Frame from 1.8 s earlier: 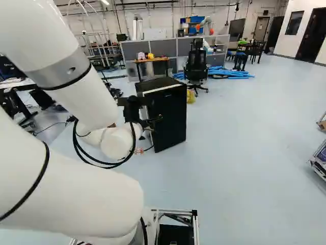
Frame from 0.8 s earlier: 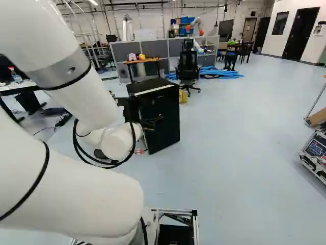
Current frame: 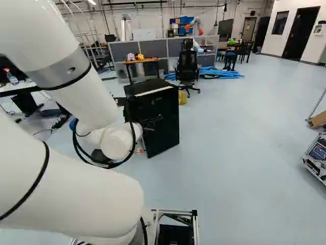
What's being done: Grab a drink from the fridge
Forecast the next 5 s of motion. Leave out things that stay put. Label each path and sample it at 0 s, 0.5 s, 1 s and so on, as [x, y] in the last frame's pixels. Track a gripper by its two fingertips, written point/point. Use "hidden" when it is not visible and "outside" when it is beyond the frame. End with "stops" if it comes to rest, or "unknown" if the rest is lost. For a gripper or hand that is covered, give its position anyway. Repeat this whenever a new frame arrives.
black mini fridge door: [159, 122] [160, 124] [161, 126] [162, 129] [167, 132] [173, 134] [180, 136] [184, 137] stops

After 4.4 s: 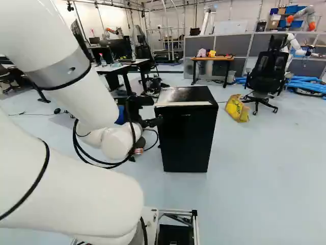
robot gripper with orange fingertips: [134, 113]/[161, 117] [134, 113]/[161, 117] [134, 113]/[161, 117] [134, 112]/[161, 116] [133, 110]/[159, 113] [132, 107]/[157, 110] [133, 106]/[156, 109] [136, 106]/[156, 110] [140, 107]/[158, 112] [143, 108]/[159, 113] [144, 109]/[160, 115]

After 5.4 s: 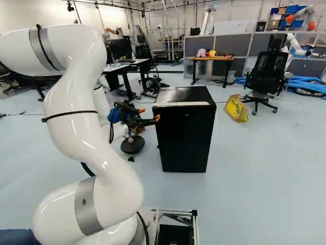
robot gripper with orange fingertips: [145, 109]/[160, 115] [146, 109]/[160, 115] [146, 109]/[160, 115] [148, 109]/[161, 115] [149, 108]/[163, 115] [152, 108]/[165, 115] [153, 107]/[166, 114] [154, 107]/[166, 115] [154, 108]/[167, 116] [156, 110]/[169, 118] [156, 113]/[169, 122]

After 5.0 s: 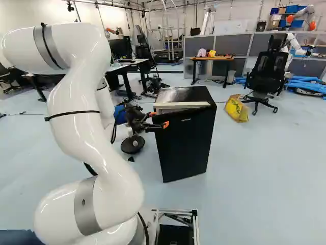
black mini fridge door: [185, 143] [185, 145] [186, 147] [187, 149] [190, 151] [193, 153] [198, 155] [202, 158] [206, 160] [212, 161] [217, 162]
robot gripper with orange fingertips: [156, 113]/[169, 122] [157, 118]/[171, 127] [158, 122]/[172, 133] [161, 127]/[175, 138] [168, 131]/[180, 145] [176, 135]/[185, 153] [187, 141]/[190, 163] [197, 144]/[195, 169] [207, 145]/[200, 172] [216, 145]/[207, 171] [224, 145]/[212, 171]

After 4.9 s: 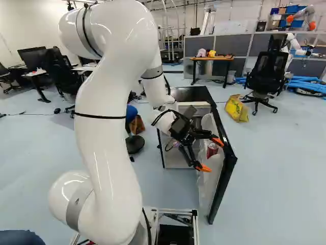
black mini fridge door: [216, 162] [221, 162] [224, 162] [227, 162] [232, 161] [235, 160] [237, 160] stops
robot gripper with orange fingertips: [223, 145]/[211, 171] [230, 145]/[216, 170] [232, 142]/[219, 166] [234, 138]/[223, 161] [238, 133]/[227, 156] [239, 130]/[230, 152] [238, 127]/[232, 150] [233, 124]/[232, 146] [221, 120]/[227, 140] [207, 117]/[219, 134] [192, 116]/[209, 130]

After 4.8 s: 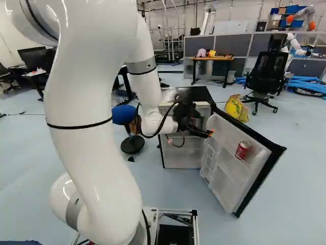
robot gripper with orange fingertips: [198, 116]/[213, 131] [183, 115]/[203, 128] [173, 118]/[194, 125] [168, 121]/[190, 128] [167, 126]/[189, 132] [168, 129]/[189, 134] [169, 131]/[189, 136] [170, 132]/[189, 136] [171, 132]/[189, 136] stops

